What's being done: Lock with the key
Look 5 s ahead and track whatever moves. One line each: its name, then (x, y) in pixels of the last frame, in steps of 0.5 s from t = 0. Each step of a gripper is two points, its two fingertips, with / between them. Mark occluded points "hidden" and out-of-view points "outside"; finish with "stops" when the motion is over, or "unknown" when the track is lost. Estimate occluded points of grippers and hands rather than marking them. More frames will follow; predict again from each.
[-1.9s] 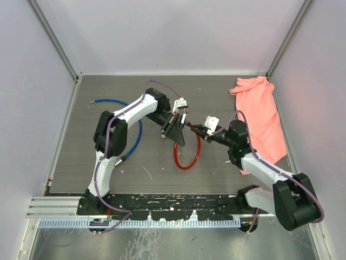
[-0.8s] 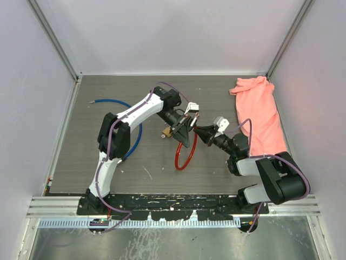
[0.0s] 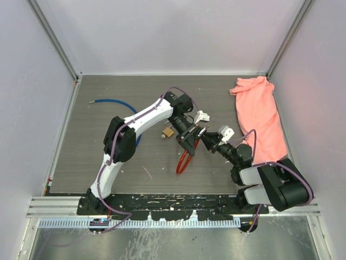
robot's left gripper: (193, 157)/(194, 157) (192, 157)/(193, 157) (190, 157)/(191, 157) (189, 158)/(191, 158) (189, 158)/(190, 158) (189, 159)/(190, 159) (189, 160)/(190, 160) (188, 160)/(190, 160) (186, 161)/(190, 161) (183, 161)/(188, 162) (179, 157)/(186, 160)
robot's right gripper: (200, 133)/(203, 131) (208, 131)/(217, 122) (215, 130)/(219, 113) (215, 144)/(211, 125) (207, 138)/(202, 126) (203, 135)/(198, 125) (203, 140)/(198, 131) stops

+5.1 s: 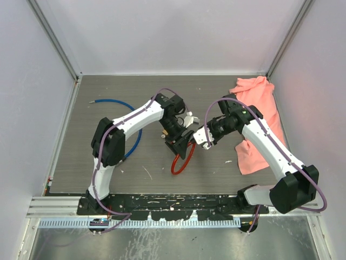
robot's left gripper: (179, 156)/(185, 158) (173, 148)/(183, 155) (164, 134)/(176, 146) (174, 143)/(183, 161) (181, 145)/(190, 162) (183, 141)/(191, 154) (185, 143)/(188, 149) (185, 144)/(186, 146) (186, 143)/(186, 145) (183, 147)/(184, 149) (184, 147)/(184, 149)
robot's right gripper: (202, 139)/(199, 133) (202, 139)/(199, 133) (202, 139)/(199, 133) (202, 139)/(199, 133) (202, 139)/(199, 133) (202, 139)/(199, 133) (202, 139)/(199, 133) (203, 139)/(201, 133) (216, 139)/(215, 126) (216, 152)/(217, 142) (207, 160)/(207, 147)

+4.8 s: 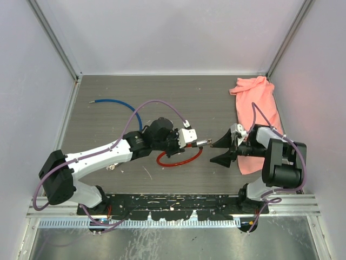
red cable lock: (181, 153) (181, 153) (181, 154) (180, 154) (180, 154) (179, 154) (179, 155) (177, 152) (170, 150) stops
small silver keys: (209, 142) (209, 142) (208, 143) (207, 143) (207, 143) (206, 144) (206, 144) (206, 141) (196, 138) (196, 137) (199, 139)
robot's left gripper: (184, 147)/(184, 149) (183, 147)/(184, 150) (182, 148)/(183, 150) (181, 149)/(182, 151) (181, 149)/(182, 151) (182, 150)/(182, 152) (181, 150)/(182, 152) (181, 147)/(182, 149) (171, 147)/(172, 148) stops
robot's right gripper: (210, 159)/(211, 145) (208, 153)/(209, 140) (224, 152)/(228, 136) (222, 150)/(226, 137) (206, 157)/(209, 144) (199, 157)/(200, 148) (197, 154)/(197, 151) (195, 147)/(195, 144) (188, 144)/(189, 142) (190, 143)/(191, 137) (203, 138)/(205, 127)

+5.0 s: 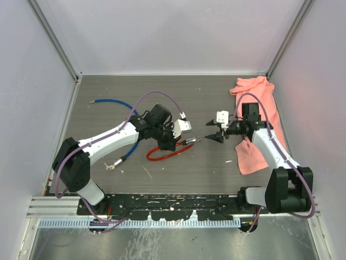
small silver keys: (199, 139) (199, 141) (199, 141) (199, 140) (200, 142) (199, 144) (197, 146) (196, 148) (196, 150) (198, 149) (199, 144)
robot's right gripper: (205, 137)/(205, 125) (202, 146)/(200, 138) (199, 140)/(198, 137) (199, 140)/(199, 140) (199, 141)/(199, 141) (198, 143)/(198, 142) (196, 144)/(196, 144) (195, 146)/(195, 146) (194, 148)/(194, 148) (196, 147)/(196, 147) (198, 141)/(198, 142)

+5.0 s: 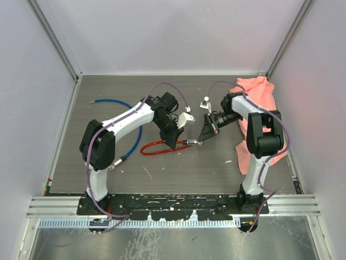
red cable lock: (168, 147) (169, 148) (168, 147) (170, 149) (172, 153) (173, 155) (171, 158) (169, 159) (173, 155) (173, 155) (179, 148)
small silver keys: (200, 144) (199, 145) hidden hidden (202, 142) (202, 141) (200, 143) (198, 144) (202, 141) (202, 141) (209, 138)
robot's left gripper: (174, 147)/(175, 148) (175, 148)/(175, 149) (175, 146)/(175, 147) (177, 145)/(177, 146) (177, 146)/(177, 147) (176, 147)/(177, 148) (174, 150)/(174, 151) (173, 150)/(173, 152) (177, 147)/(177, 147) (177, 148)/(177, 148) (182, 147)/(181, 148)
robot's right gripper: (198, 141)/(198, 141) (199, 144)/(199, 144) (199, 139)/(199, 139) (203, 137)/(203, 137) (203, 139)/(203, 138) (202, 139)/(202, 138) (200, 141)/(200, 141) (198, 144)/(198, 143) (202, 138)/(202, 137) (201, 136)/(201, 136) (205, 136)/(205, 136)

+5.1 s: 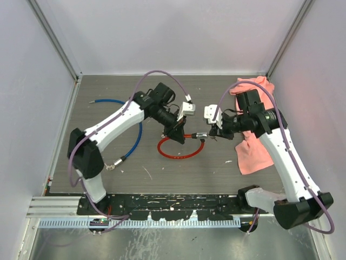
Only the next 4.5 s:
red cable lock: (182, 145) (180, 145) (179, 153) (179, 147) (179, 141) (189, 121) (195, 109) stops
small silver keys: (211, 136) (206, 134) (205, 138) (210, 136) (214, 134) (208, 119) (203, 109) stops
robot's left gripper: (185, 141)/(185, 143) (181, 139)/(181, 140) (180, 148)/(180, 149) (169, 153)/(170, 154) (179, 131)/(180, 131) (193, 96)/(195, 95) (169, 91)/(184, 89) (131, 90)/(145, 88) (109, 102)/(127, 105) (127, 139)/(140, 137)
robot's right gripper: (210, 134)/(210, 133) (207, 131)/(207, 130) (203, 132)/(203, 132) (208, 135)/(208, 135) (213, 130)/(214, 130) (215, 107)/(215, 107) (212, 100)/(218, 99) (226, 88)/(245, 80) (226, 88)/(245, 79) (210, 121)/(218, 109)

